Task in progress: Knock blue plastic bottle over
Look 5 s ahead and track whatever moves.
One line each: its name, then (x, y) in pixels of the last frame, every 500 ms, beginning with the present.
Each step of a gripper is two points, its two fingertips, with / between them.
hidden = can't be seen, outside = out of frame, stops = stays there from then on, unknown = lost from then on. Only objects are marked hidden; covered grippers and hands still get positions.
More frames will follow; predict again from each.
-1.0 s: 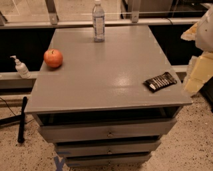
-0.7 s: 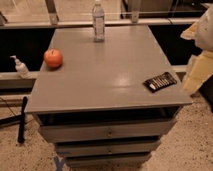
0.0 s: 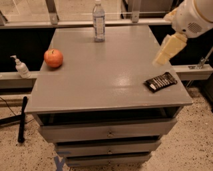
clear plastic bottle with blue label: (99, 21) (99, 21) (99, 21) (99, 21) (99, 21) (99, 21) (99, 21) (101, 21) (103, 20) (108, 19) (113, 23)
robot gripper with yellow fingers: (155, 64)/(164, 18) (135, 41)/(145, 5) (116, 27)/(127, 1) (103, 26)/(116, 2) (94, 26)/(107, 4) (90, 25)/(105, 6) (89, 23)/(103, 8) (93, 22)/(102, 11) (97, 20)/(102, 13) (103, 20)/(108, 11) (110, 24)/(112, 13)

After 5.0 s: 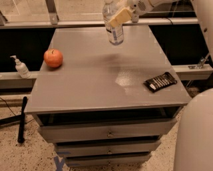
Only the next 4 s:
clear plastic bottle with blue label: (113, 23) (117, 40) (120, 60) (117, 68) (112, 70) (106, 69) (103, 71) stops
robot gripper with yellow fingers: (110, 24)/(112, 13) (117, 45)/(112, 30) (123, 67)/(111, 54) (120, 76)/(105, 63) (114, 80)/(100, 67) (108, 78)/(95, 65) (111, 81)/(88, 59) (117, 82)/(88, 54) (124, 76)/(99, 48)

